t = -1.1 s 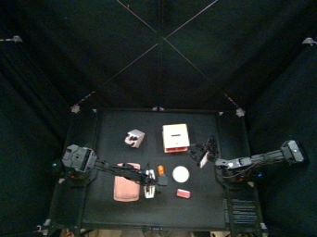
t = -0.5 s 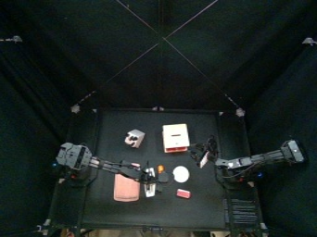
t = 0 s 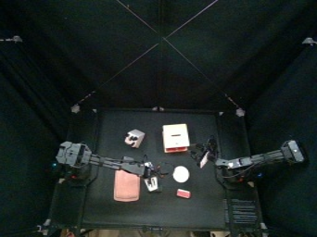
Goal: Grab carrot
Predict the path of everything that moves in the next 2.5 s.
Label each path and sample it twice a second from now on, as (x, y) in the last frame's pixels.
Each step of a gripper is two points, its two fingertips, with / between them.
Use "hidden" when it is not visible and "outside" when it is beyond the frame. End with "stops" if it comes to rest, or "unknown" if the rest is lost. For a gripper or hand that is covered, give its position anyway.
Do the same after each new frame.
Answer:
robot's left gripper: (156, 176)/(158, 187) (157, 166)/(164, 175) (159, 167)/(168, 173) stops

